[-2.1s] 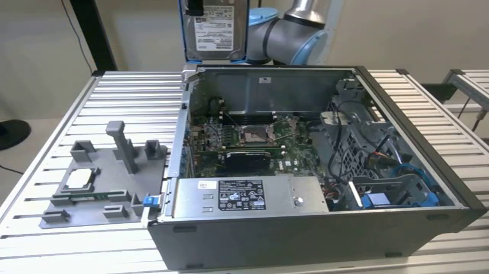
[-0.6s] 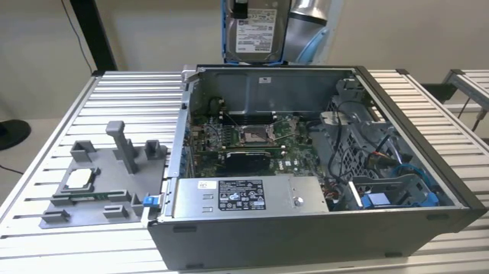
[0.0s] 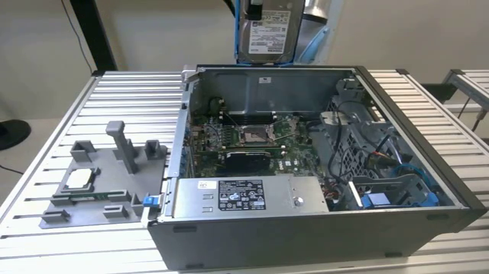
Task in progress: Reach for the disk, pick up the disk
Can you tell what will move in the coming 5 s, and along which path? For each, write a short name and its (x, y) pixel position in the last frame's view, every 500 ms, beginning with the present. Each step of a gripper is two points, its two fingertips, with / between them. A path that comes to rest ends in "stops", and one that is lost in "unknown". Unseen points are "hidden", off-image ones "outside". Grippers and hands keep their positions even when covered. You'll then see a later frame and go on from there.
hard disk in blue caddy: (270, 24) (285, 25) (302, 26) (314, 27) (325, 27) (336, 28) (342, 28) (349, 29) (352, 29) (354, 29) (356, 31)
black two-finger gripper: (254, 18)/(254, 14) (270, 20)/(270, 16) (287, 21)/(285, 17) (300, 22)/(298, 18) (312, 23)/(309, 19) (324, 24)/(321, 20) (330, 24)/(327, 21) (338, 25)/(335, 21) (341, 25)/(338, 21) stops

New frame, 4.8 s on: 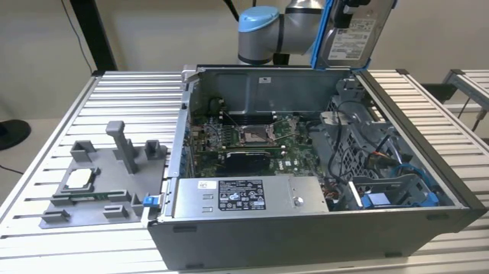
hard disk in blue caddy: (355, 30) (358, 33) (362, 36) (367, 40) (371, 44) (372, 45) (372, 46) (372, 46) (375, 48) (379, 51) (382, 54)
black two-finger gripper: (342, 27)/(339, 23) (345, 29)/(342, 25) (348, 33)/(345, 29) (351, 37)/(348, 33) (355, 41)/(352, 36) (356, 42)/(353, 37) (357, 43)/(353, 38) (357, 43)/(353, 38) (359, 45)/(355, 40) (362, 48)/(359, 43) (366, 51)/(362, 46)

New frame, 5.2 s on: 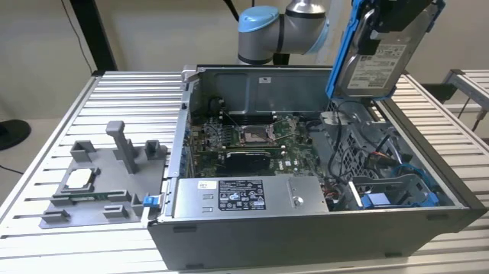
hard disk in blue caddy: (384, 55) (388, 59) (393, 63) (400, 70) (406, 76) (414, 84) (423, 95) (429, 107) (431, 114) (431, 119) (431, 121)
black two-finger gripper: (367, 53)/(363, 47) (371, 56)/(367, 51) (375, 62)/(372, 56) (382, 69)/(378, 63) (388, 77)/(384, 70) (396, 86)/(391, 79) (406, 99)/(401, 91) (414, 112)/(409, 103) (417, 122)/(411, 113) (419, 128)/(413, 118) (420, 131)/(414, 122)

